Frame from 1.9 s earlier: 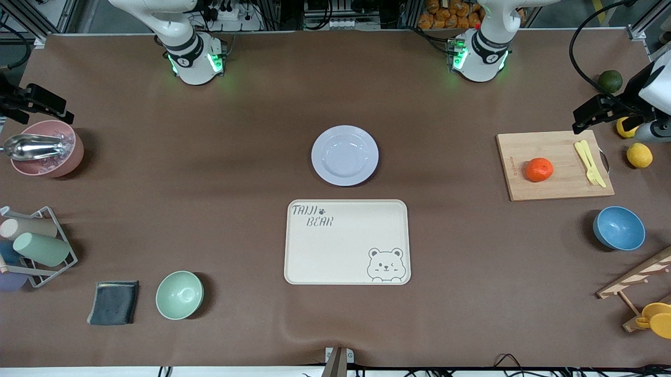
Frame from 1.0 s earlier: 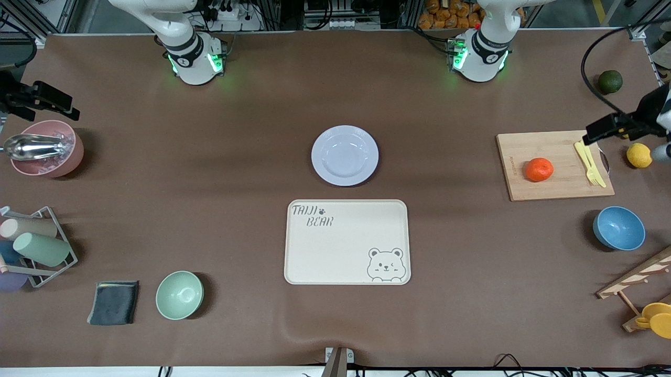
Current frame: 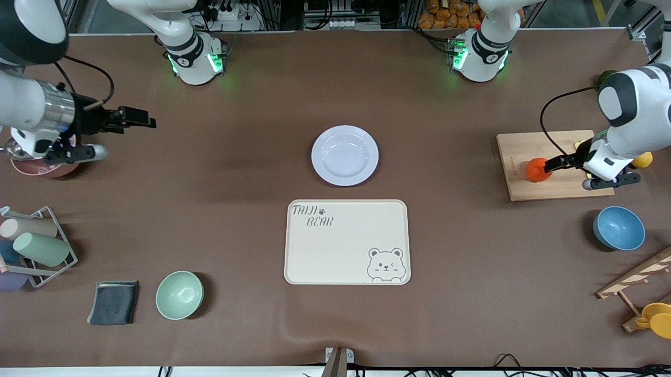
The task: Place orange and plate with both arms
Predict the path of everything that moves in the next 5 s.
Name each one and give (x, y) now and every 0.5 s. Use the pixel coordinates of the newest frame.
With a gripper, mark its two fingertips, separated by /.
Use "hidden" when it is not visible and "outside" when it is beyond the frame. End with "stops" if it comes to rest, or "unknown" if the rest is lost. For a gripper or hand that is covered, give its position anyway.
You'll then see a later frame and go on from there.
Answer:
orange: (539, 170) (539, 170) (539, 170) (538, 170) (537, 170) (535, 173) (519, 190) (458, 189) (398, 180) hidden hidden
robot's left gripper: (547, 170)/(575, 166) (536, 171)/(563, 167) (528, 172)/(554, 167) (531, 173)/(557, 167) (526, 172)/(552, 167) (527, 174)/(546, 171) (511, 191)/(533, 190) (441, 190)/(463, 188) (390, 186)/(410, 182) (343, 168)/(362, 162) (334, 161)/(352, 154)
robot's right gripper: (124, 129)/(154, 124) (154, 141)/(181, 136) (172, 150)/(199, 144) stops

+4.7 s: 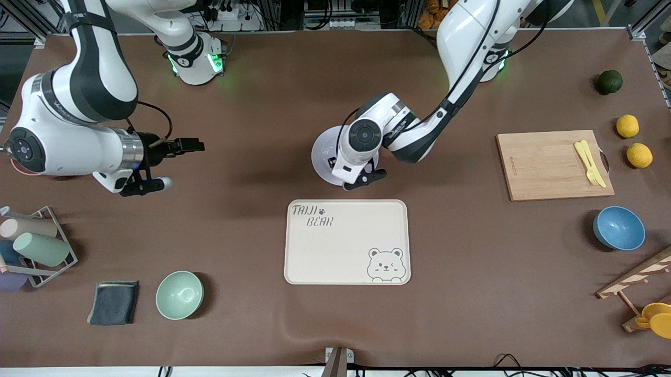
robot's left gripper: (339, 163)/(357, 156) (331, 164)/(354, 154) (352, 184)/(378, 171) (442, 193)/(474, 181) (519, 167)/(559, 160) (529, 148)/(572, 141) (543, 143)/(586, 135) (551, 141)/(593, 134) stops
robot's right gripper: (175, 152)/(202, 146) (182, 153)/(209, 147) (227, 157)/(251, 150) (268, 160)/(291, 155) (300, 156)/(321, 154) (310, 152)/(330, 151) (309, 154)/(327, 152) (320, 153)/(334, 150) (329, 152)/(331, 152) (329, 153)/(331, 153) (330, 159)/(331, 158)

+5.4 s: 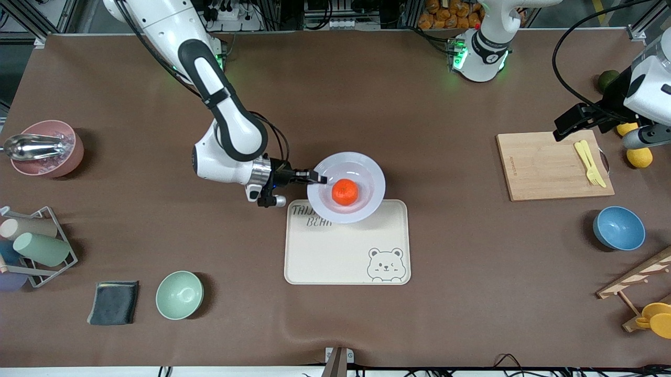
orange: (344, 192) (344, 225) (345, 236) (345, 245) stops
pale lavender plate: (346, 187) (346, 221) (347, 231) (347, 241) stops
robot's left gripper: (557, 138)/(598, 130) (554, 140)/(594, 133) (551, 144)/(590, 136) (548, 144)/(588, 136) (549, 142)/(589, 135) (550, 138)/(591, 131) (536, 129)/(578, 124) (535, 130)/(576, 125) (535, 128)/(576, 123) (557, 130)/(599, 123) (578, 130)/(620, 120)
robot's right gripper: (324, 181)/(326, 181) (323, 212)/(325, 212) (325, 220)/(327, 221) (323, 230)/(328, 231) (276, 237)/(298, 237) (205, 221)/(233, 213) (94, 188)/(132, 178) (36, 137)/(77, 133) (28, 125)/(70, 126) (22, 126)/(64, 128) (15, 129)/(59, 130)

